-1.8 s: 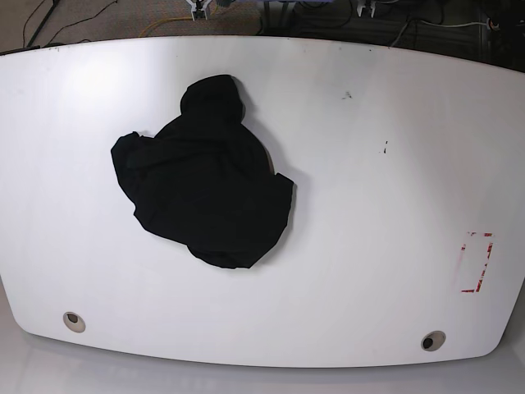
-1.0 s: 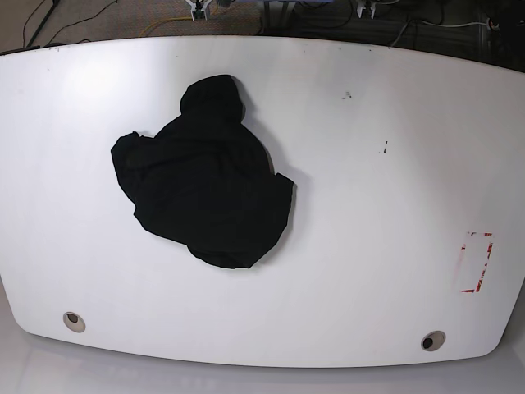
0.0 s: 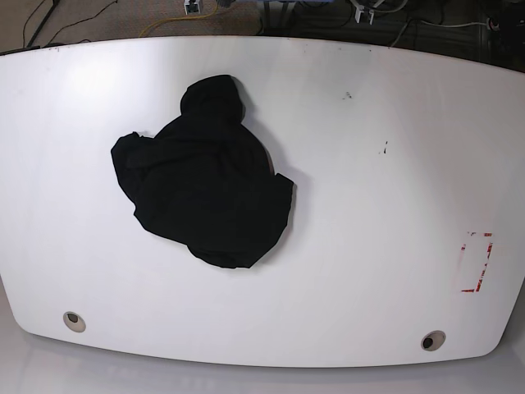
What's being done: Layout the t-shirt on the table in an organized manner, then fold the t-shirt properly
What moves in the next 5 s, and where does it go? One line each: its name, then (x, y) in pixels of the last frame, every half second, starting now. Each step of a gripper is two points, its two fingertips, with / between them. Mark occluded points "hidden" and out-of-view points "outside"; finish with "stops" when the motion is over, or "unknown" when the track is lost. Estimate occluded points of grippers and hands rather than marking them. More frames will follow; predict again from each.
robot's left gripper: (358, 7)/(351, 6) (364, 12)/(357, 11) (366, 13)/(359, 12) (366, 13)/(359, 12) (367, 11)/(360, 10) (370, 7)/(363, 6) (390, 6)/(383, 4) outside outside outside (436, 28)/(426, 26)
robot's right gripper: outside (212, 1)/(210, 1) (212, 9)/(210, 9) outside outside outside outside outside outside outside (163, 11)/(161, 11)

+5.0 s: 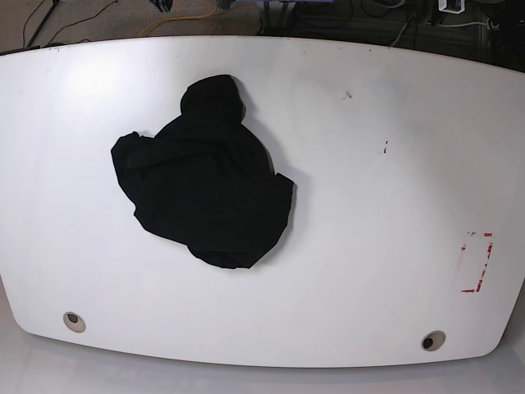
black t-shirt: (205, 178) (205, 178) (205, 178) (205, 178) (205, 178) (205, 178) (205, 178) (208, 178) (217, 178) (240, 173) (259, 188)
robot's left gripper: (436, 28)/(426, 26) (439, 63)/(430, 62) (437, 93)/(428, 92) (421, 115)/(411, 114) (422, 121)/(413, 120) (435, 123)/(412, 120) (442, 124)/(420, 122) (442, 124)/(420, 121) (441, 124)/(419, 121) (432, 123)/(408, 120) (392, 128)/(352, 117)
robot's right gripper: (163, 11)/(161, 11) (161, 55)/(159, 54) (163, 102)/(161, 102) (232, 144)/(222, 148) (292, 164)/(254, 188) (306, 173)/(276, 202) (293, 180)/(268, 209) (279, 192)/(265, 210) (277, 205)/(275, 207) (283, 223)/(281, 225) (265, 260)/(262, 262)

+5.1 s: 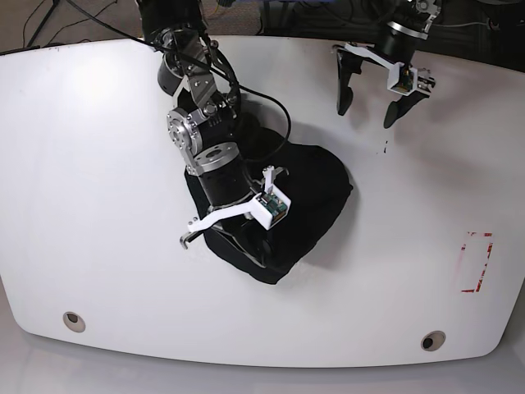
black t-shirt: (262, 192) (248, 220) (246, 273) (264, 265) (282, 258) (287, 252) (273, 250) (253, 252) (250, 255) (308, 221) (335, 207)
robot's left gripper: (386, 127)/(346, 116) (377, 135)/(336, 122) (354, 155)/(314, 140) (358, 182)/(319, 168) (351, 209)/(314, 199) (317, 201)/(308, 199) (317, 192)/(316, 192) (337, 183)/(337, 183) (379, 212)/(378, 212) (459, 254)/(459, 254) (461, 251)/(461, 251)
robot's right gripper: (260, 265)/(257, 267) (247, 314)/(244, 316) (251, 368)/(248, 369) (264, 375)/(260, 377) (291, 370)/(288, 372) (300, 360)/(297, 362) (272, 367)/(269, 369) (225, 369)/(221, 370) (217, 365)/(212, 367) (239, 356)/(186, 374) (242, 320)/(193, 338)

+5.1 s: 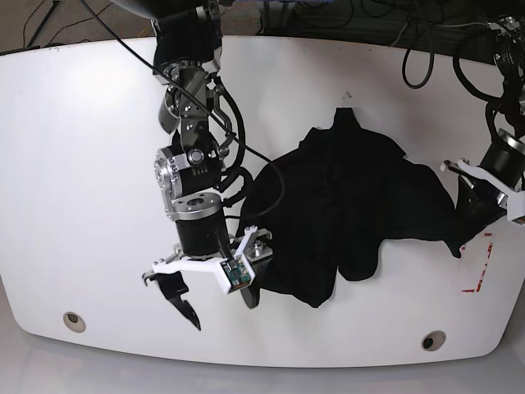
black t-shirt: (338, 205) (337, 202) (337, 199) (339, 198) (340, 197) (340, 197) (341, 197) (343, 198) (344, 203) (340, 224) (332, 276)
robot's left gripper: (459, 243)/(459, 242) (485, 188)/(484, 188) (487, 165)/(487, 164) (485, 155)/(484, 155) (483, 150)/(482, 150) (483, 150)/(482, 150) (483, 151)/(483, 151) (485, 158)/(485, 158) (495, 178)/(494, 178) (523, 243)/(522, 243) outside
robot's right gripper: (247, 307)/(198, 325) (268, 263)/(229, 282) (291, 265)/(253, 282) (305, 258)/(269, 271) (309, 248)/(289, 257) (299, 252)/(297, 253) (295, 264)/(293, 265) (282, 283)/(280, 284) (242, 293)/(240, 294) (205, 337)/(203, 338) outside

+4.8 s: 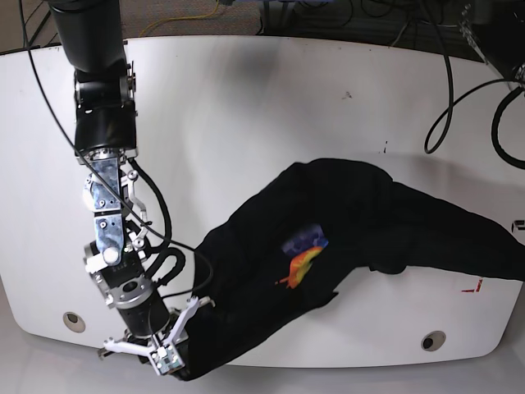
black t-shirt: (331, 249) (333, 317) (327, 319) (321, 322) (315, 328) (310, 332) (302, 287) (289, 232) (275, 178) (278, 160) (283, 153)
robot's left gripper: outside outside outside outside outside outside outside outside outside outside outside/(520, 100)
robot's right gripper: (182, 375)/(179, 376) outside outside outside outside outside (38, 351)/(36, 352) (68, 222)/(66, 223) (74, 161)/(72, 161) (93, 134)/(87, 135) (115, 128)/(73, 133)

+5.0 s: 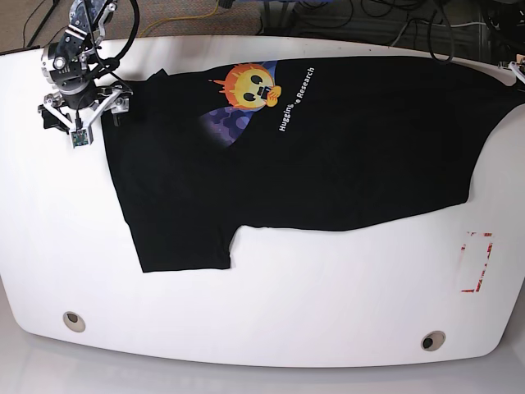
black t-shirt: (283, 153) (285, 152) (286, 151) (286, 151) (287, 151) (287, 150) (287, 150) (287, 150) (288, 150) (288, 150) (298, 156)
robot's left gripper: outside/(520, 100) outside/(513, 105) outside outside outside outside/(510, 181) (505, 199)/(475, 198) (486, 192)/(458, 193) (472, 202)/(445, 205) (444, 205)/(443, 205) (460, 225)/(459, 225)
robot's right gripper: (115, 128)/(73, 133) (113, 157)/(70, 160) (122, 190)/(83, 190) (136, 197)/(100, 193) (156, 196)/(122, 195) (149, 194)/(146, 194) (154, 194)/(152, 195) (155, 194)/(153, 194) (155, 194)/(153, 194) (154, 194)/(151, 194) (138, 210)/(135, 210)

